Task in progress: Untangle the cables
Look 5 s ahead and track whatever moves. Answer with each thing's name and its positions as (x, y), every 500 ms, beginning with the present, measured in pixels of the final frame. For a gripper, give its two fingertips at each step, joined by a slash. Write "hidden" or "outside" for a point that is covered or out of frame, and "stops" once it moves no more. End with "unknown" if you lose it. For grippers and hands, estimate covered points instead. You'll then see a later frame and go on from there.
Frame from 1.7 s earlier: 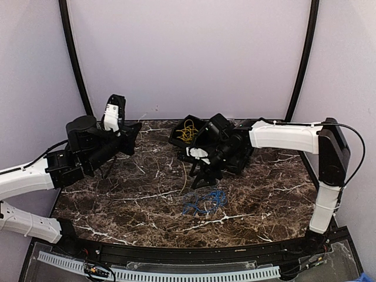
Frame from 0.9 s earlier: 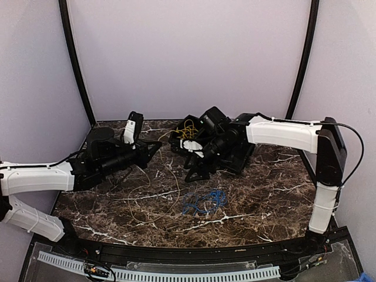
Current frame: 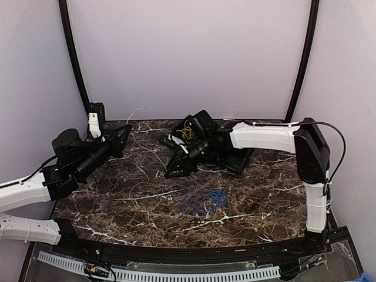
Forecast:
yellow cable: (146, 171) (145, 154) (167, 134) (172, 113) (173, 97) (175, 86) (190, 108) (188, 125) (187, 128) stops
robot's left gripper: (130, 126)/(130, 126) (121, 132)/(128, 133) (99, 144)/(108, 143) (99, 148)/(108, 147) (101, 148)/(111, 148) (102, 149)/(111, 148) (103, 148)/(112, 147) (102, 150)/(110, 149) (106, 154)/(114, 153) (109, 159)/(118, 158) (110, 161)/(119, 160)
robot's right gripper: (165, 177)/(166, 172) (163, 156)/(163, 156) (179, 116)/(179, 116) (183, 93)/(183, 93) (189, 75)/(189, 75) (195, 61)/(195, 61) (206, 83)/(206, 82) (200, 102)/(200, 101) (195, 107)/(195, 107) (187, 105)/(188, 105) (186, 101)/(186, 100)

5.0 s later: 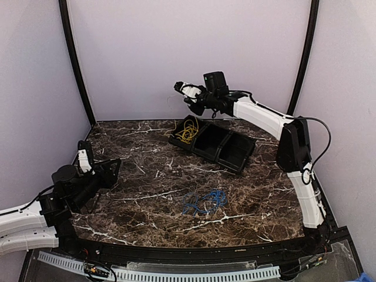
robot's left gripper: (111, 161)/(120, 160) (105, 157)/(113, 155) (110, 165)/(118, 163) (122, 163)/(130, 162) (123, 164)/(131, 162) (128, 164)/(136, 162) (153, 131)/(166, 127) (154, 138)/(162, 132) (159, 145)/(163, 140) (165, 143)/(165, 143) (160, 126)/(160, 126)
robot's right gripper: (186, 101)/(186, 101) (188, 106)/(188, 106) (197, 117)/(198, 117) (185, 112)/(185, 112) (182, 113)/(182, 112) (179, 99)/(179, 99) (187, 110)/(187, 110) (190, 116)/(190, 115) (190, 117)/(190, 117) (190, 117)/(190, 117) (193, 129)/(196, 122)

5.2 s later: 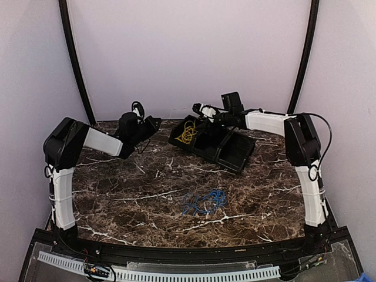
robot's left gripper: (161, 121)/(161, 121) (164, 119)/(164, 119) (154, 105)/(154, 105) (154, 98)/(154, 98) (150, 84)/(150, 84) (154, 88)/(154, 88) (169, 109)/(169, 109) (166, 113)/(166, 113) (156, 112)/(157, 112) stops
robot's right gripper: (195, 130)/(199, 119) (206, 134)/(212, 121) (205, 131)/(211, 120) (203, 116)/(204, 115) (193, 104)/(193, 104) (187, 106)/(187, 106) (190, 131)/(194, 122) (195, 132)/(202, 118) (196, 125)/(202, 114) (195, 115)/(199, 109) (195, 116)/(195, 116)

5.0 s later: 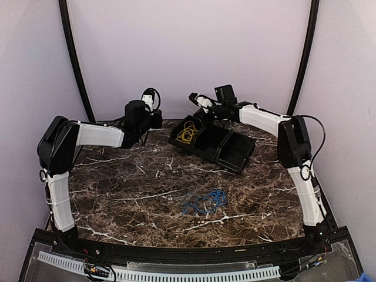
yellow cable: (187, 133) (187, 133) (188, 133) (190, 132) (195, 131) (195, 131) (191, 132) (189, 133) (185, 133) stops
robot's left gripper: (160, 112)/(160, 112) (175, 117)/(175, 117) (189, 121)/(189, 121) (194, 128)/(194, 128) (187, 135)/(187, 135) (177, 131)/(183, 131) (159, 128)/(167, 127) (151, 126)/(158, 125) (149, 134)/(156, 134) (148, 134)/(155, 133) (149, 137)/(157, 136)
robot's right gripper: (194, 116)/(195, 116) (189, 124)/(190, 123) (193, 128)/(193, 128) (198, 125)/(204, 118) (212, 126)/(219, 119) (213, 129)/(218, 123) (209, 137)/(213, 129) (210, 136)/(210, 136) (194, 118)/(194, 118) (189, 129)/(189, 128) (184, 130)/(190, 122)

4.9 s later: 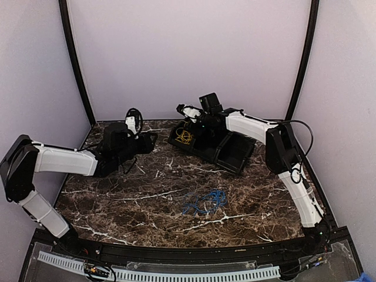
robot's left gripper: (148, 136)/(156, 135) (152, 136)/(157, 134) (163, 141)/(166, 138) (164, 143)/(166, 139) (164, 142)/(167, 139) (167, 138)/(167, 137) (170, 117)/(170, 117) (179, 127)/(179, 127) (179, 138)/(183, 135) (169, 139)/(177, 135) (178, 171)/(186, 175)
robot's right gripper: (184, 130)/(189, 122) (196, 124)/(204, 111) (230, 151)/(239, 137) (242, 149)/(252, 136) (242, 154)/(251, 141) (241, 154)/(251, 141) (241, 155)/(250, 142) (241, 157)/(250, 144) (241, 158)/(249, 145) (239, 162)/(247, 148) (231, 181)/(233, 166)

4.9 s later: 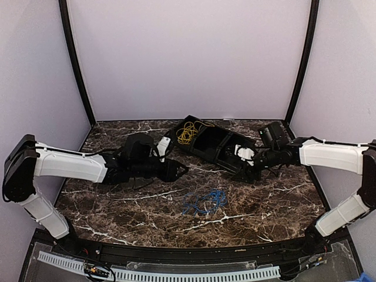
blue cable: (209, 202) (209, 202) (209, 202) (208, 200) (200, 188) (190, 179) (185, 167) (178, 152) (176, 148) (177, 150) (178, 151)
grey cable: (194, 200) (194, 200) (193, 199) (193, 193) (187, 166) (182, 141) (179, 107) (174, 74) (174, 66) (178, 68) (181, 69)
robot's left gripper: (178, 165)/(186, 168) (178, 190)/(184, 197) (183, 189)/(186, 192) (186, 184)/(186, 184) (183, 136)/(183, 136) (182, 124)/(182, 124) (181, 74)/(182, 74) (161, 10)/(161, 10) outside (175, 12)/(176, 12) (176, 12)/(176, 12)
robot's right gripper: (232, 179)/(234, 164) (230, 186)/(231, 171) (230, 187)/(231, 173) (229, 188)/(231, 173) (208, 153)/(212, 137) (185, 156)/(184, 143) (183, 171)/(183, 167) (195, 184)/(196, 184) (204, 178)/(204, 169) (185, 149)/(183, 136) (182, 159)/(180, 151)

